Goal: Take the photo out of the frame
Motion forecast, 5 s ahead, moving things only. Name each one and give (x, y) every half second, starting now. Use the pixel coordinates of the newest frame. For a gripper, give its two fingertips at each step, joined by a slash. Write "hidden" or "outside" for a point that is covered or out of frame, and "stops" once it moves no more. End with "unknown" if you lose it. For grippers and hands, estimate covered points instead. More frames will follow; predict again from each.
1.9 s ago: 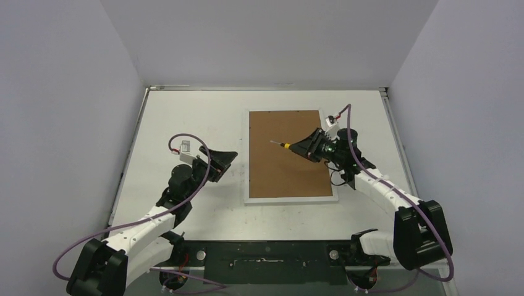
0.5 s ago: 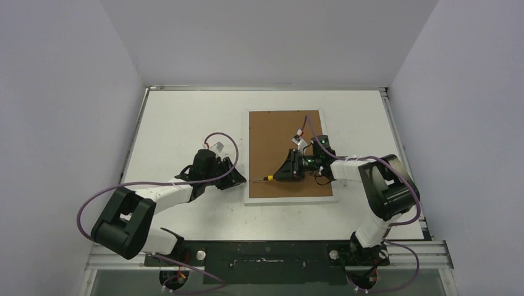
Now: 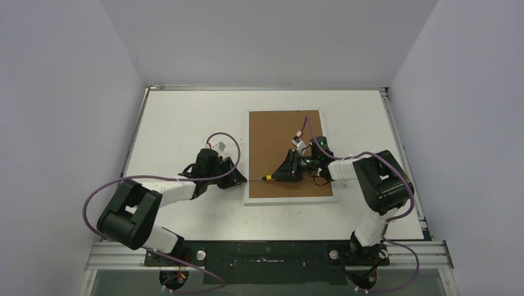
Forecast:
yellow-handled screwdriver: (268, 178) (267, 179) (269, 179) (269, 179) (268, 178) (270, 178) (270, 179) (269, 179) (268, 173) (266, 168) (263, 169)
robot's left gripper: (242, 181)/(246, 179) (244, 181)/(246, 179) (244, 181)/(247, 180) (245, 181)/(247, 180) (246, 180)/(248, 180) (247, 180)/(249, 179) (248, 180)/(249, 179) (248, 180)/(249, 179) (248, 180)/(250, 179) stops
robot's right gripper: (272, 177)/(274, 178) (271, 178)/(272, 179) (274, 178)/(275, 180) (273, 178)/(275, 180) (272, 177)/(274, 179) (276, 177)/(277, 179) (276, 178)/(277, 180) (274, 178)/(276, 180) (273, 175)/(275, 176) (264, 163)/(268, 164) (260, 165)/(264, 165)

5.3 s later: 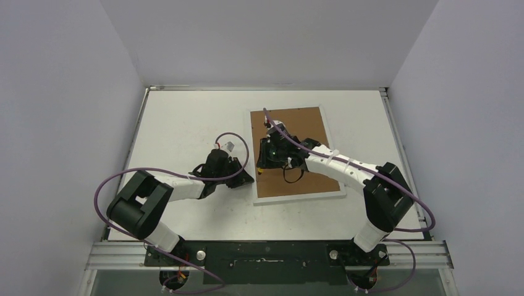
yellow-handled screwdriver: (260, 170) (263, 168) (279, 155) (291, 141) (289, 136) (284, 134) (273, 135) (268, 135) stops
robot's left gripper: (252, 180)/(254, 180) (250, 182)/(251, 181) (242, 168)/(252, 165) (242, 144)/(252, 142) (243, 143)/(251, 141) (247, 144)/(251, 143) (246, 153)/(251, 152) (241, 153)/(250, 150) (237, 142)/(241, 139) (237, 139)/(241, 136) (240, 139)/(243, 137)
robot's right gripper: (257, 166)/(261, 166) (259, 167)/(263, 167) (292, 147)/(295, 148) (294, 136)/(296, 138) (293, 132)/(295, 134) (287, 130)/(289, 132) (272, 132)/(274, 133) stops

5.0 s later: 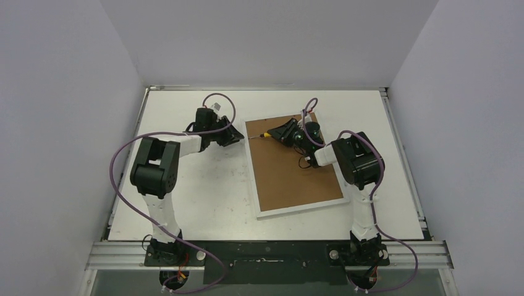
yellow-handled screwdriver: (266, 135) (265, 136) (266, 136) (266, 136) (266, 137) (265, 136) (264, 135) (261, 133) (254, 129) (250, 128) hidden
robot's right gripper: (268, 132)/(270, 133) (268, 132)/(270, 134) (268, 133)/(269, 135) (270, 134)/(272, 135) (269, 134)/(271, 136) (268, 133)/(269, 135) (266, 132)/(267, 134) (262, 131)/(264, 133) (254, 126)/(257, 127) (243, 125)/(247, 124) (235, 127)/(240, 125)

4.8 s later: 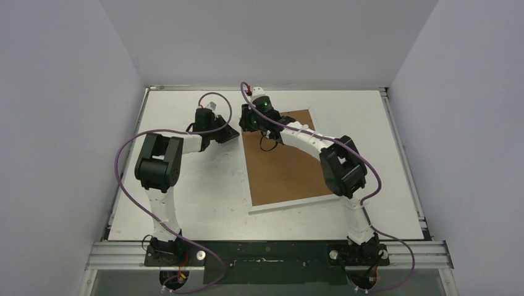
white picture frame with brown backing: (286, 157) (285, 159) (287, 162) (287, 162) (287, 162) (287, 162) (286, 161) (279, 163) (275, 160) (274, 157) (270, 154)
yellow-handled screwdriver: hidden hidden (258, 134) hidden hidden (346, 200) hidden hidden hidden hidden hidden
robot's left gripper: (239, 135)/(240, 134) (237, 136)/(238, 135) (237, 141)/(239, 140) (232, 128)/(240, 124) (236, 120)/(248, 116) (240, 117)/(251, 113) (242, 118)/(250, 114) (225, 131)/(231, 126) (213, 154)/(221, 149) (214, 166)/(223, 161) (225, 190)/(234, 185)
robot's right gripper: (239, 125)/(243, 124) (235, 128)/(240, 126) (257, 130)/(261, 130) (304, 135)/(309, 136) (344, 173)/(349, 176) (348, 193)/(353, 195) (338, 188)/(343, 190) (335, 178)/(340, 180) (332, 165)/(337, 166) (330, 152)/(335, 154) (325, 131)/(330, 133)

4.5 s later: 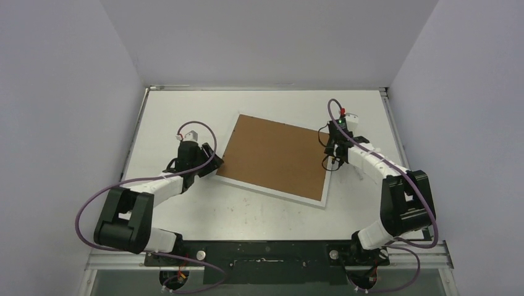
white picture frame with brown backing: (274, 157) (269, 153) (265, 150) (264, 149) (264, 149) (264, 149) (264, 149) (265, 148) (267, 148) (266, 148) (261, 146)
yellow-handled screwdriver: hidden hidden hidden hidden hidden hidden hidden (323, 157) (328, 159) (337, 147) (328, 156)
robot's left gripper: (215, 167)/(224, 162) (225, 190)/(235, 186) (212, 177)/(221, 170) (211, 166)/(220, 157) (209, 161)/(220, 151) (203, 157)/(213, 149) (208, 159)/(219, 153) (210, 156)/(215, 155) (213, 153)/(216, 153) (210, 157)/(223, 154) (195, 152)/(208, 144)
robot's right gripper: (330, 151)/(335, 153) (324, 131)/(329, 133) (323, 132)/(328, 134) (328, 146)/(333, 148) (330, 160)/(335, 162) (339, 138)/(344, 140) (330, 138)/(334, 140) (319, 154)/(324, 156) (330, 155)/(335, 157) (336, 148)/(340, 150) (325, 154)/(330, 155)

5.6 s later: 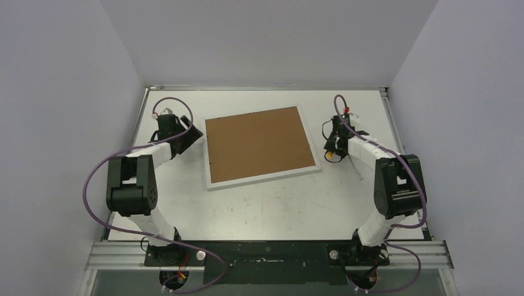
white picture frame with brown backing: (259, 145) (259, 145) (262, 150) (272, 158) (284, 167) stops
yellow-handled screwdriver: (331, 149) (319, 142) (323, 152) (324, 155) (322, 153) (280, 169) (266, 171) (263, 172) (261, 171) (260, 162) (260, 152)
robot's left gripper: (190, 144)/(201, 134) (196, 137)/(204, 126) (205, 136)/(213, 125) (219, 147)/(228, 138) (215, 146)/(228, 138) (249, 155)/(261, 151) (251, 163)/(256, 159) (252, 160)/(253, 156) (251, 156)/(251, 156) (249, 147)/(249, 147) (248, 141)/(247, 141)
robot's right gripper: (328, 149)/(333, 151) (317, 143)/(321, 145) (317, 151)/(322, 153) (322, 165)/(327, 167) (317, 155)/(322, 156) (271, 175)/(275, 173) (261, 174)/(265, 173) (258, 176)/(261, 175) (257, 177)/(260, 176) (254, 172)/(267, 172) (255, 152)/(265, 155)

